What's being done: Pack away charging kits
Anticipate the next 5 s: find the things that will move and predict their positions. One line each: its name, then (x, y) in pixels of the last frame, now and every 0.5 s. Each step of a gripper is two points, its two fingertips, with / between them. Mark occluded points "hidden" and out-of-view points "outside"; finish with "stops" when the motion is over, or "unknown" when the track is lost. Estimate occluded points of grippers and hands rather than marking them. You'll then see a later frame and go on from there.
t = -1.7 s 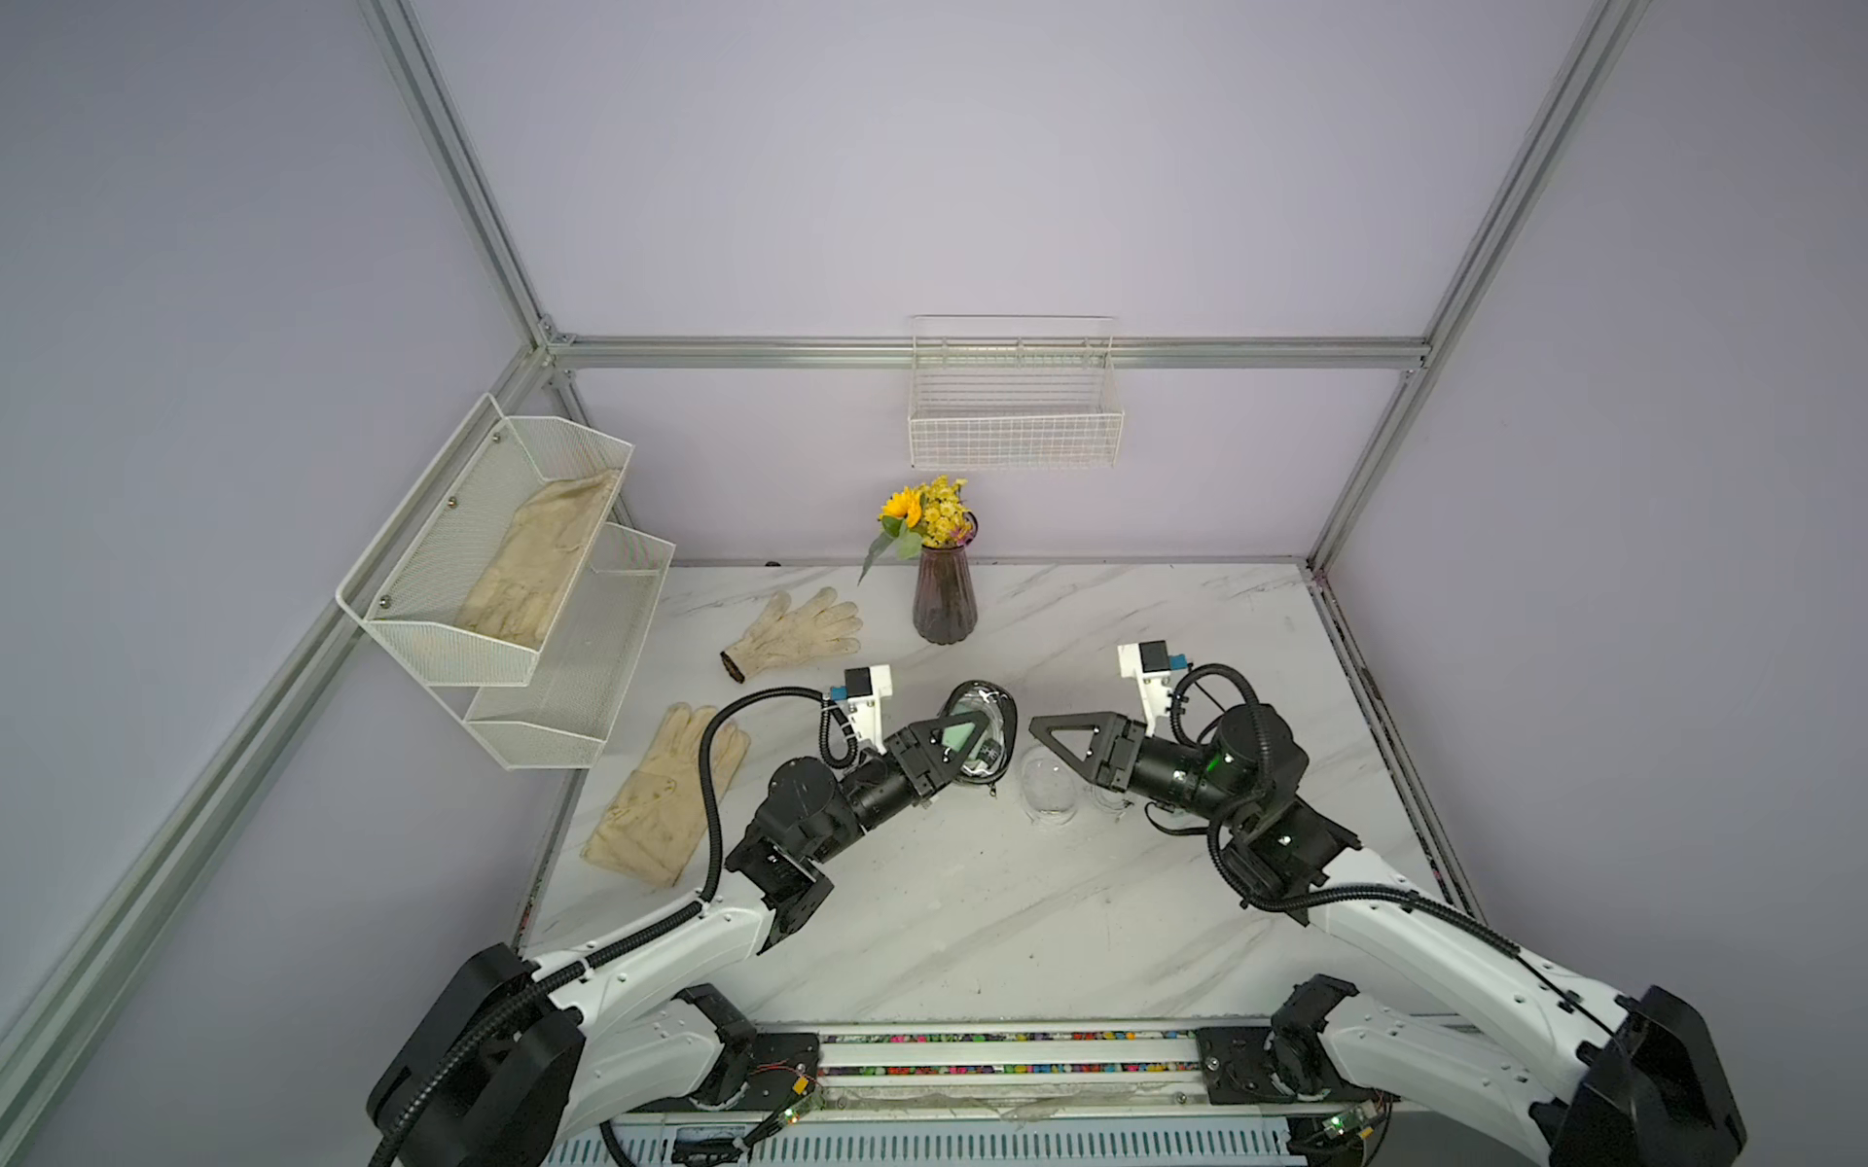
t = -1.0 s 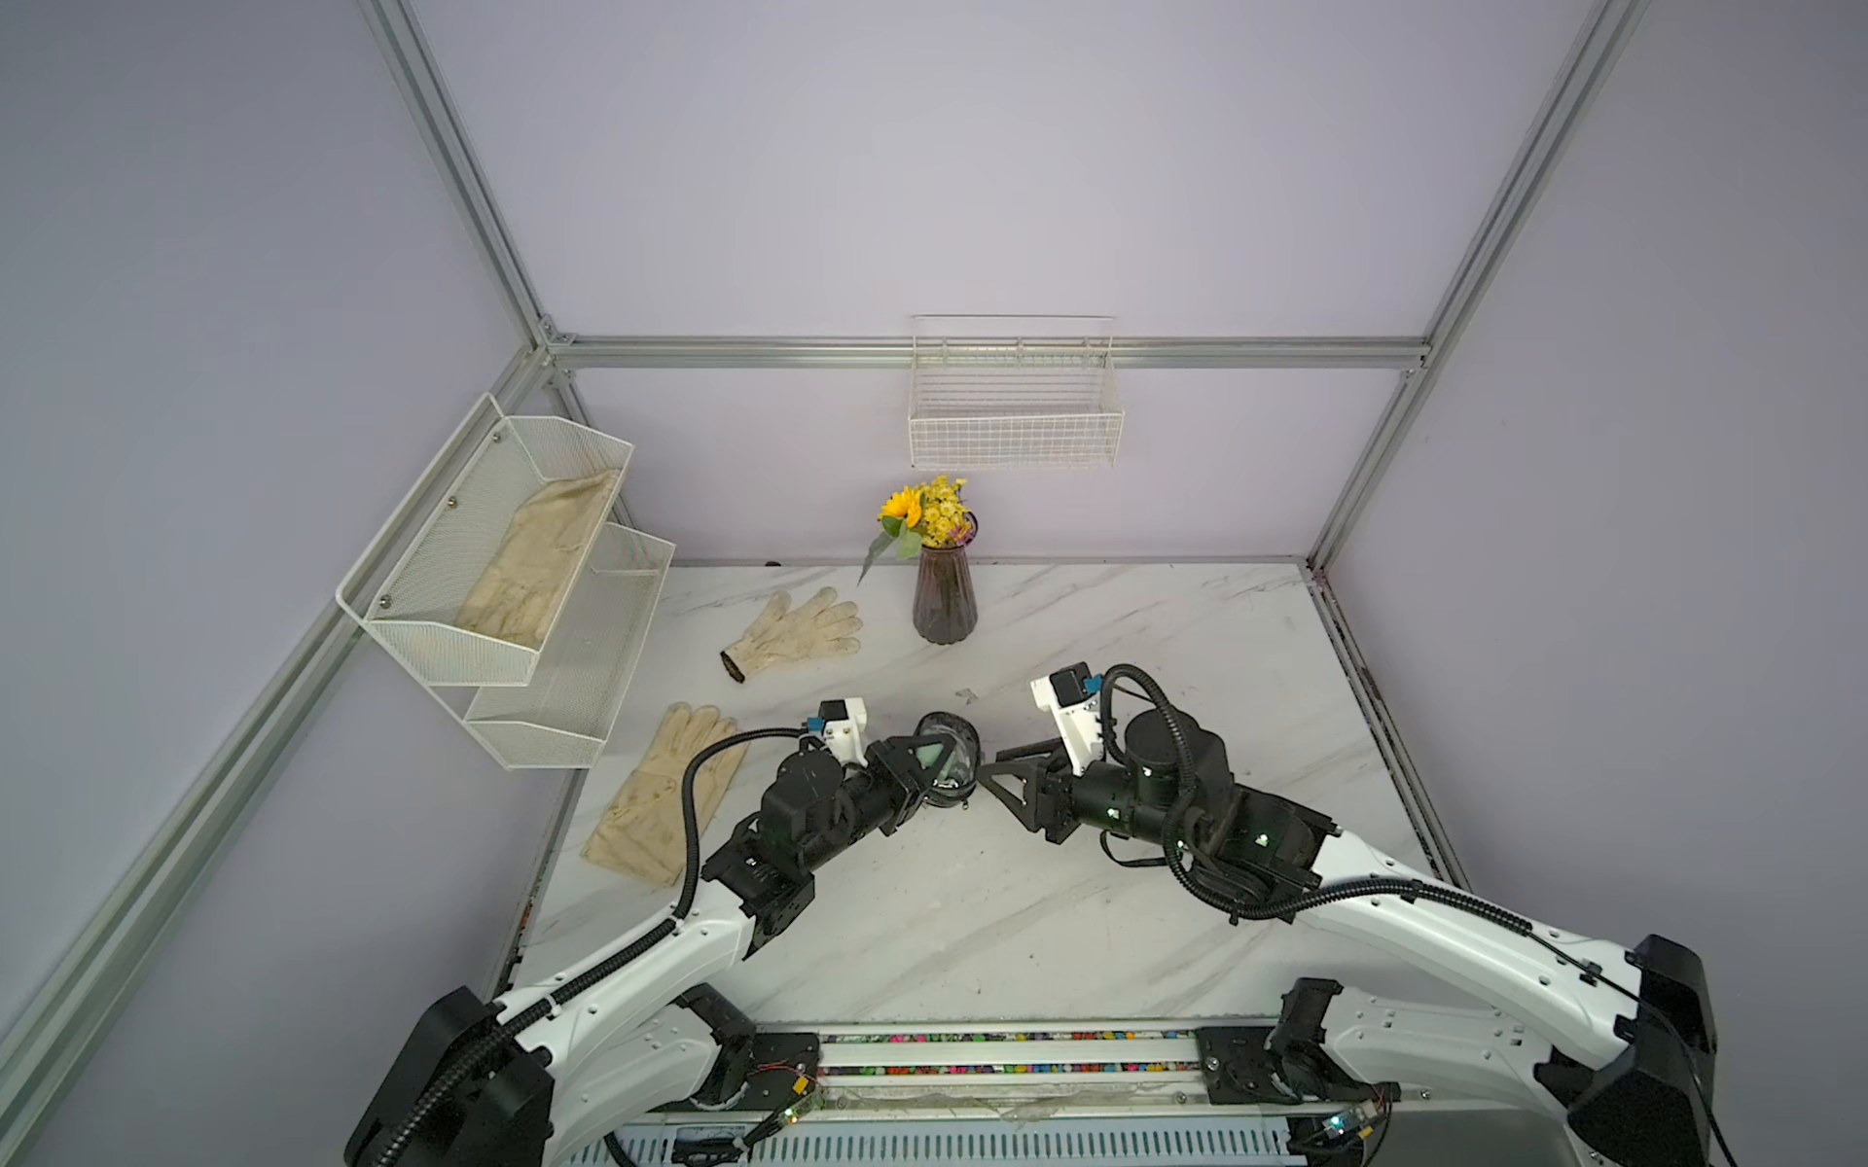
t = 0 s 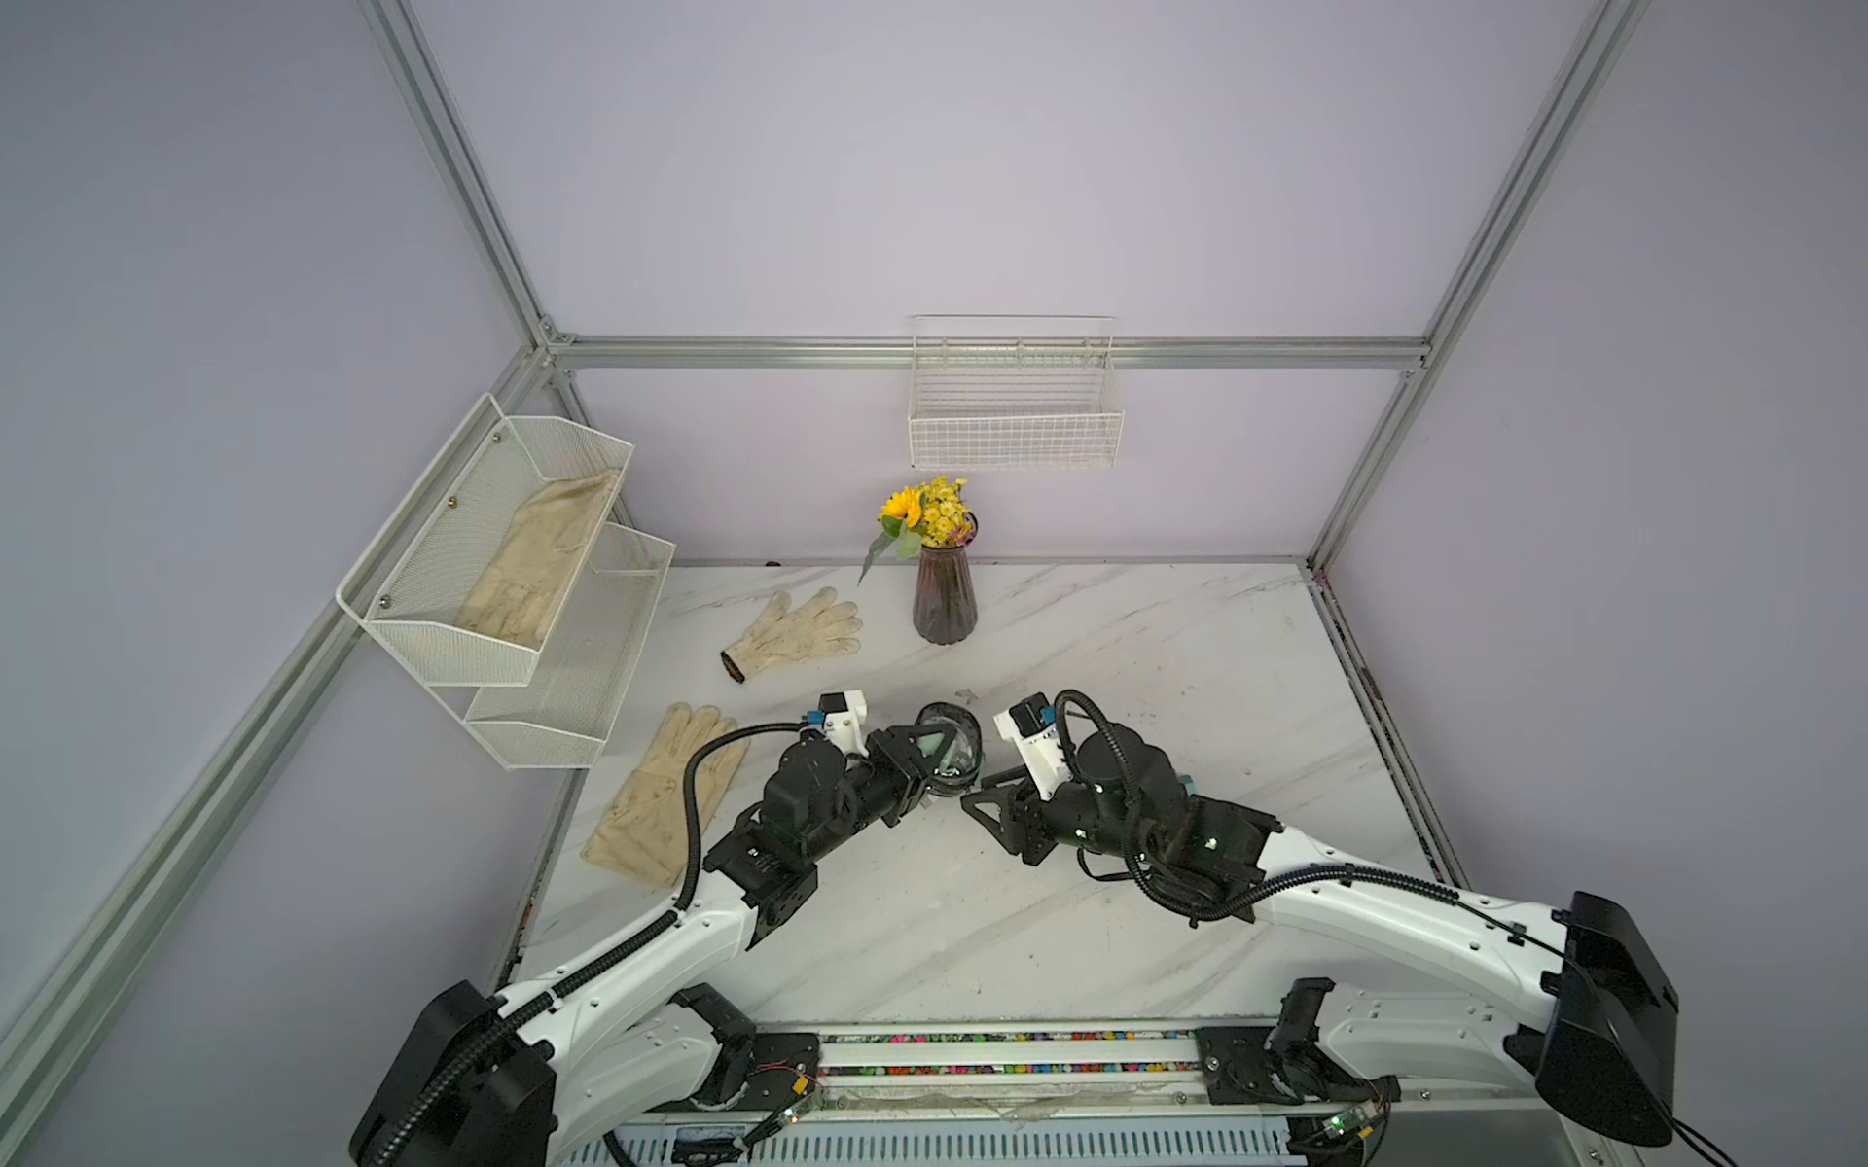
black-rimmed clear pouch with green charger: (946, 747) (944, 747) (941, 745) (936, 742) (930, 742) (929, 744) (926, 742) (942, 762) (964, 791) (978, 796) (981, 794)
robot's left gripper: (946, 744)/(952, 729) (944, 745)/(950, 730) (943, 745)/(949, 730) (935, 739)/(940, 725) (930, 737)/(937, 724) (929, 747)/(936, 737) (932, 746)/(938, 742) (938, 764)/(944, 762) (966, 800)/(970, 800) (984, 801)/(986, 803) (984, 800)/(987, 802)
robot's right gripper: (962, 804)/(981, 788) (952, 799)/(968, 786) (950, 796)/(960, 788) (966, 783)/(968, 781) (964, 771)/(966, 770) (961, 786)/(963, 784) (968, 784)/(969, 782) (1005, 733)/(1039, 698) (998, 752)/(1007, 729) (993, 775)/(992, 765) (993, 769)/(993, 768)

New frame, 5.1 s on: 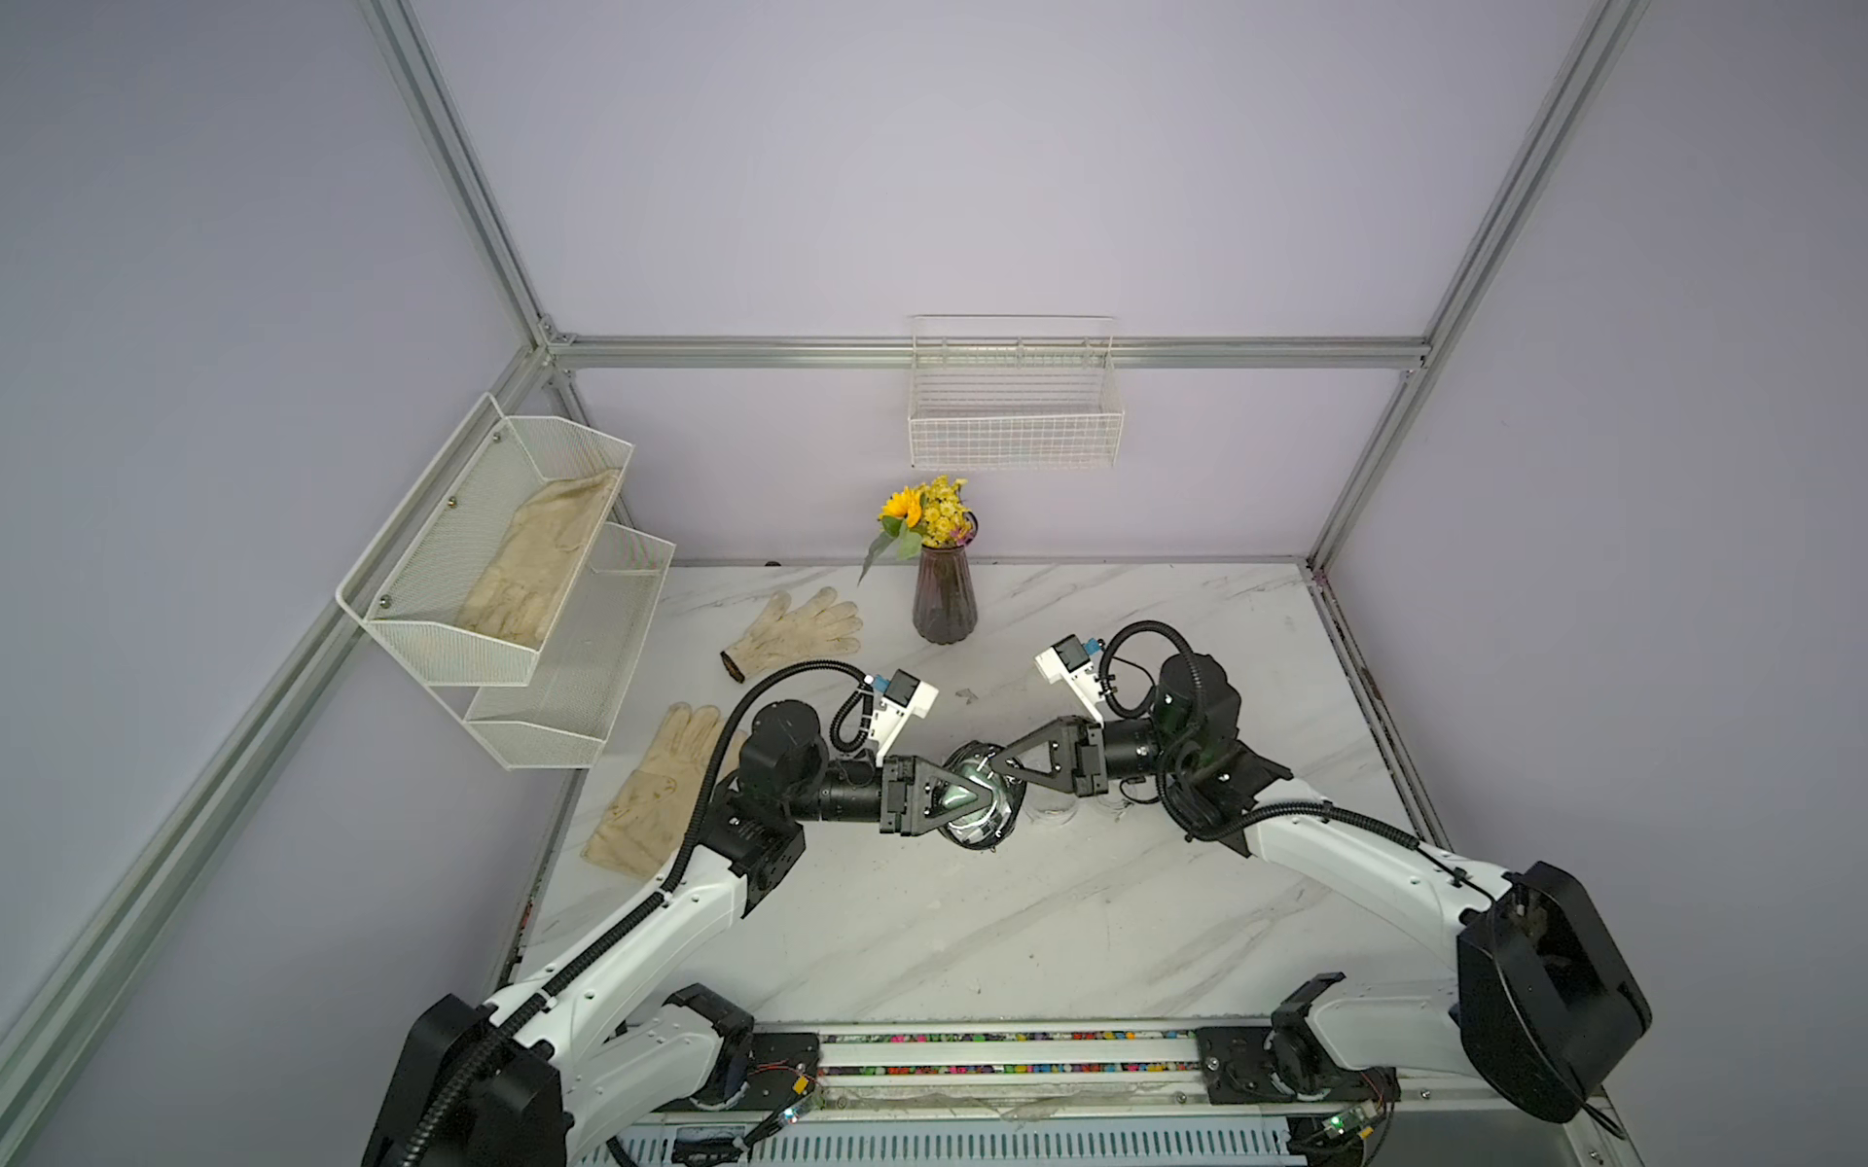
black-rimmed clear pouch with green charger: (981, 794) (984, 764) (986, 735) (934, 732) (919, 726) (919, 729) (919, 726) (919, 726) (915, 727) stops
robot's left gripper: (982, 792)/(989, 796) (984, 731)/(998, 731) (989, 717)/(994, 714) (933, 723)/(939, 711) (918, 718)/(924, 704) (918, 721)/(924, 705) (921, 718)/(927, 703) (920, 717)/(927, 702) (915, 717)/(921, 703) (905, 722)/(912, 708) (902, 726)/(909, 714)
robot's right gripper: (994, 766)/(993, 766) (1008, 724)/(1008, 724) (1007, 714)/(1007, 716) (975, 736)/(985, 728) (926, 787)/(944, 775) (919, 790)/(939, 777) (914, 780)/(930, 769) (926, 773)/(928, 772) stops

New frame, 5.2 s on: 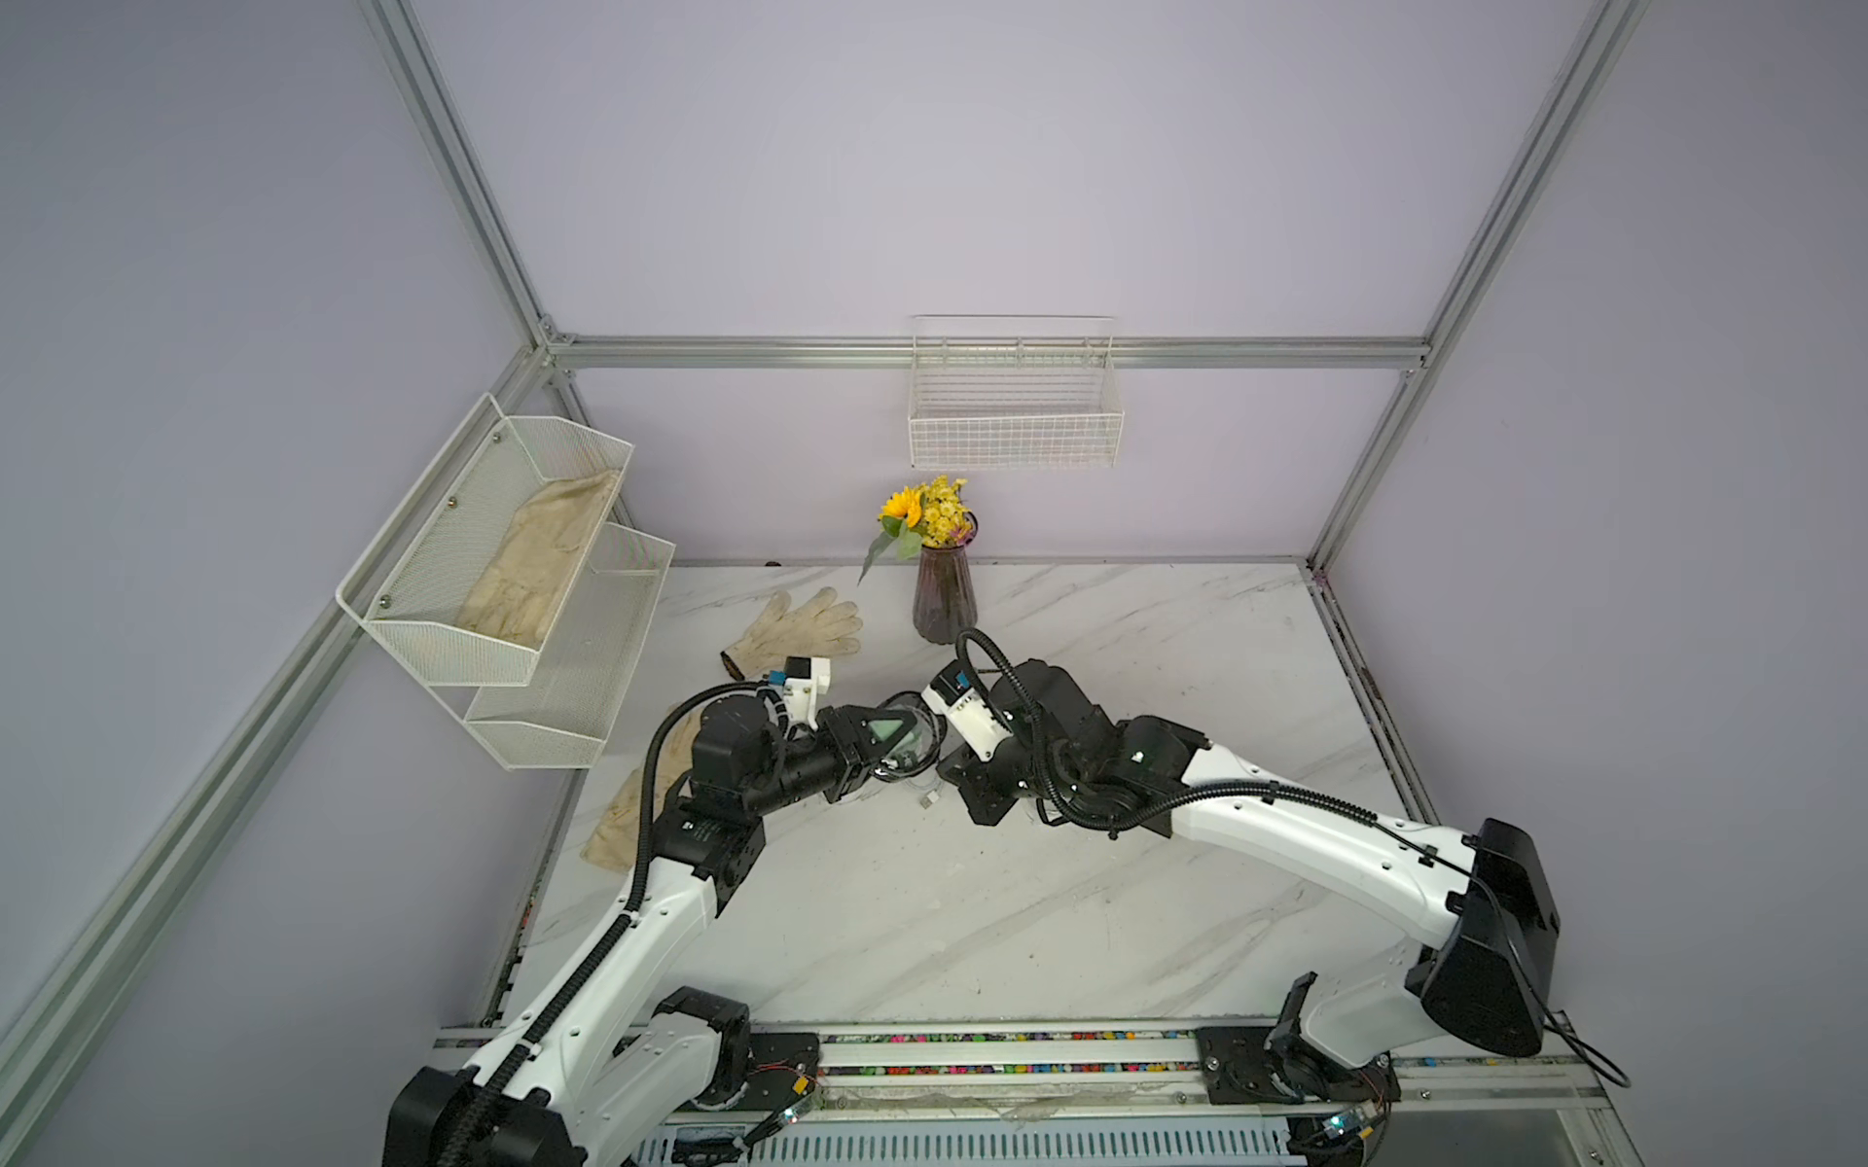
black-rimmed clear pouch with green charger: (905, 735) (916, 738) (934, 744) (969, 777) (991, 799) (991, 785) (1005, 722) (1025, 705) (998, 700) (971, 695) (961, 699)
robot's left gripper: (905, 729)/(911, 717) (919, 735)/(925, 726) (942, 739)/(947, 738) (997, 779)/(999, 782) (1004, 793)/(1006, 798) (995, 767)/(1002, 778) (1013, 709)/(1029, 713) (1025, 686)/(1036, 683) (1031, 685)/(1036, 682) (978, 678)/(982, 670) (966, 690)/(971, 680)
robot's right gripper: (943, 769)/(944, 768) (969, 735)/(970, 734) (973, 714)/(983, 702) (1015, 747)/(1037, 706) (1015, 782)/(1018, 771) (1027, 768)/(1027, 766) (1042, 718)/(1042, 718) (1068, 704)/(1068, 705) (1055, 710)/(1055, 710) (1054, 679)/(1068, 674) (991, 765)/(1016, 745)

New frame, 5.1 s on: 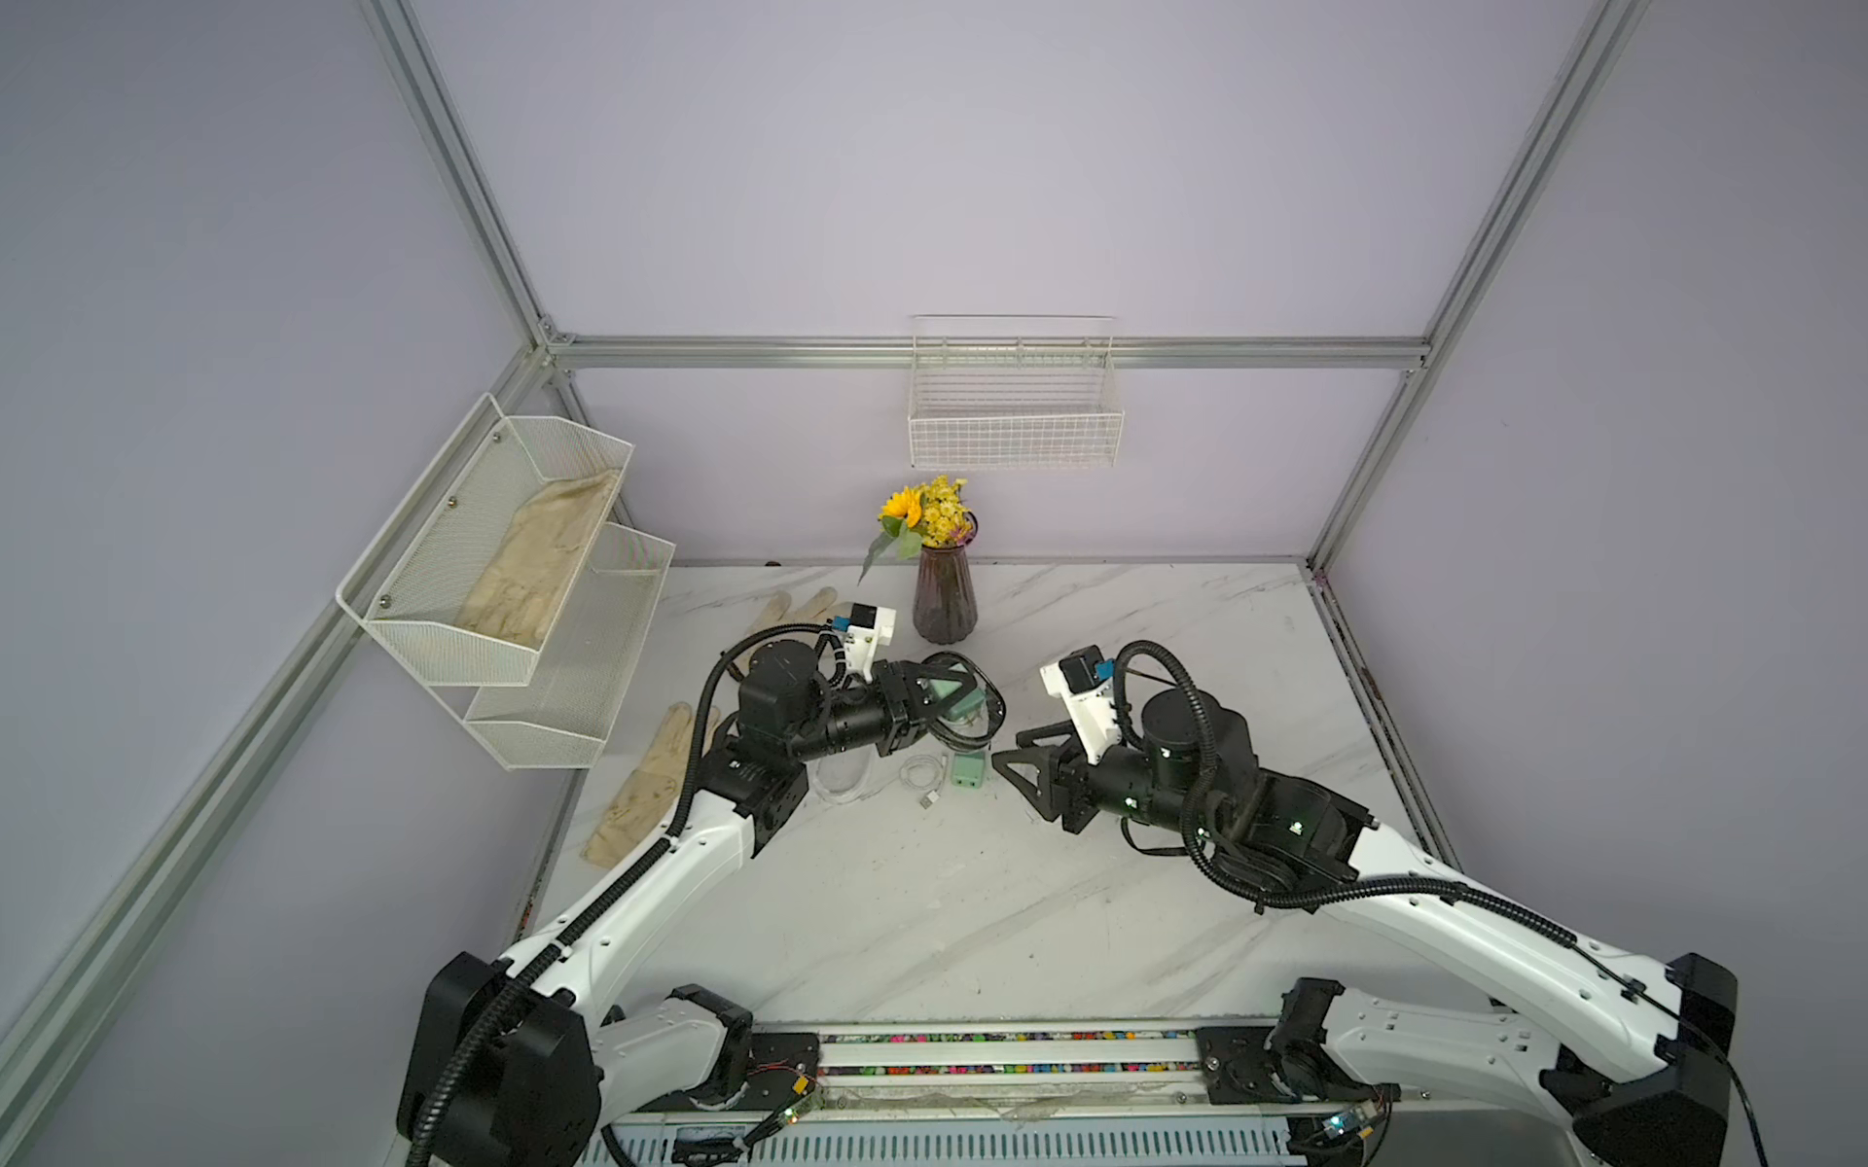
black-rimmed clear pouch with green charger: (960, 700) (960, 700) (957, 697) (954, 694) (952, 691) (949, 694) (943, 705) (952, 807) (961, 895) (966, 907) (971, 918)
robot's left gripper: (967, 692)/(972, 681) (968, 694)/(973, 683) (964, 690)/(969, 679) (965, 686)/(969, 675) (961, 682)/(964, 672) (962, 688)/(965, 683) (958, 700)/(962, 699) (969, 796)/(982, 788) (955, 858)/(969, 847) (941, 917)/(994, 862) (889, 997)/(960, 952)
robot's right gripper: (993, 761)/(1017, 742) (983, 754)/(1000, 739) (979, 745)/(988, 737) (979, 744)/(991, 732) (1000, 725)/(1001, 724) (1000, 707)/(1002, 705) (995, 710)/(996, 709) (1024, 683)/(1068, 655) (1009, 678)/(1058, 651) stops

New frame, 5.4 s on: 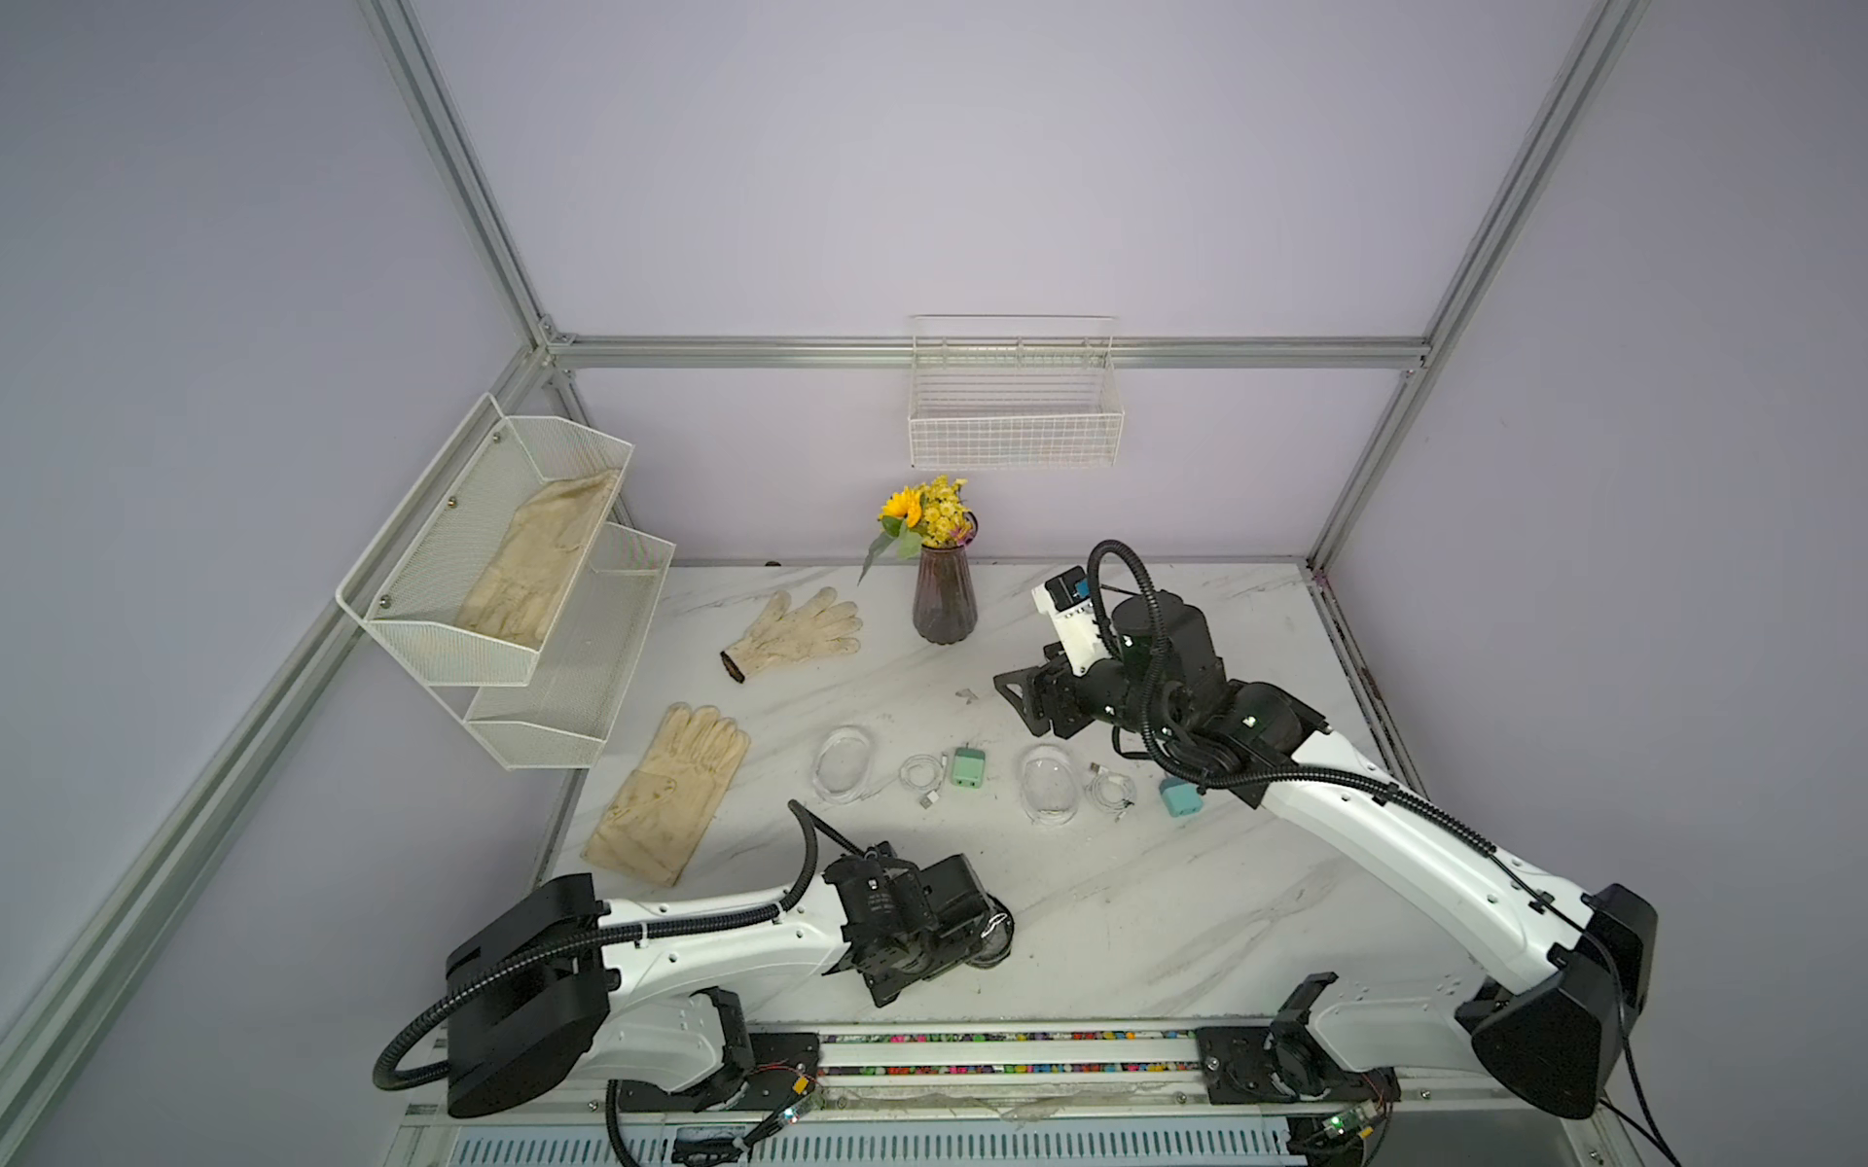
robot's left gripper: (904, 976)/(967, 942) (924, 915)/(990, 898) (1016, 766)/(1086, 773) (1035, 767)/(1092, 786) (1048, 774)/(1067, 781) (1054, 781)/(1056, 782) (1045, 781)/(1047, 781) (1064, 787)/(1066, 787) (1064, 771)/(1066, 770) (1049, 777)/(1051, 777) (1029, 780)/(1031, 780)
robot's right gripper: (996, 681)/(1044, 653) (1019, 664)/(1067, 644) (1163, 615)/(1213, 621) (1163, 632)/(1209, 639) (1158, 638)/(1202, 643) (1152, 647)/(1189, 651) (1100, 733)/(1133, 738) (1101, 761)/(1135, 766) (1107, 775)/(1130, 778) (1085, 782)/(1115, 785) (1087, 791)/(1111, 795)

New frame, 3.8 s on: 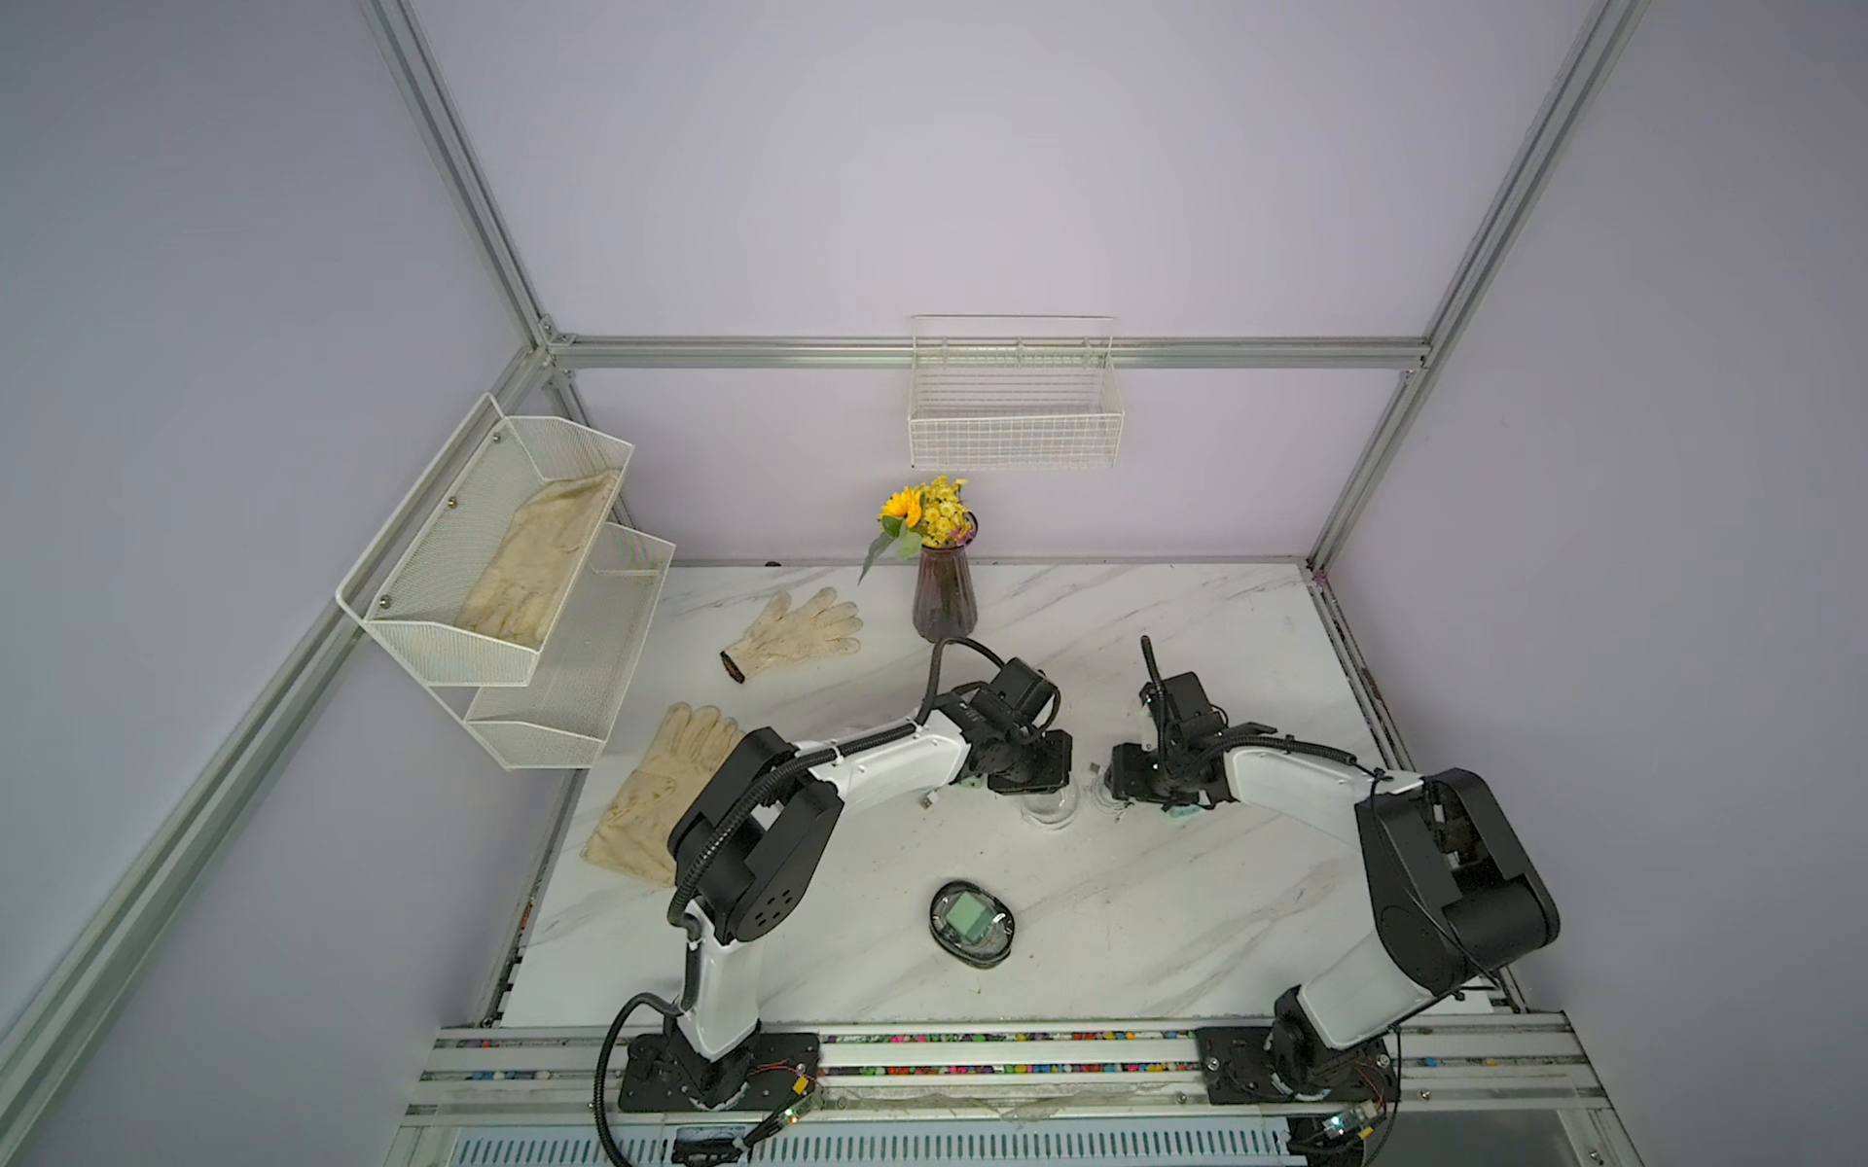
coiled white cable: (1112, 788) (1106, 789) (1099, 790) (1095, 790) (1100, 786) (1099, 784) (1085, 800) (1076, 804) (1070, 803) (1057, 805) (1057, 811)
robot's right gripper: (1106, 780)/(1142, 785) (1095, 778)/(1118, 780) (1083, 787)/(1113, 791) (1087, 793)/(1101, 796) (1108, 795)/(1112, 795) (1113, 761)/(1115, 761) (1102, 799)/(1105, 800) (1098, 804)/(1100, 804) (1083, 786)/(1086, 786) (1061, 792)/(1063, 793) (1069, 807)/(1071, 808)

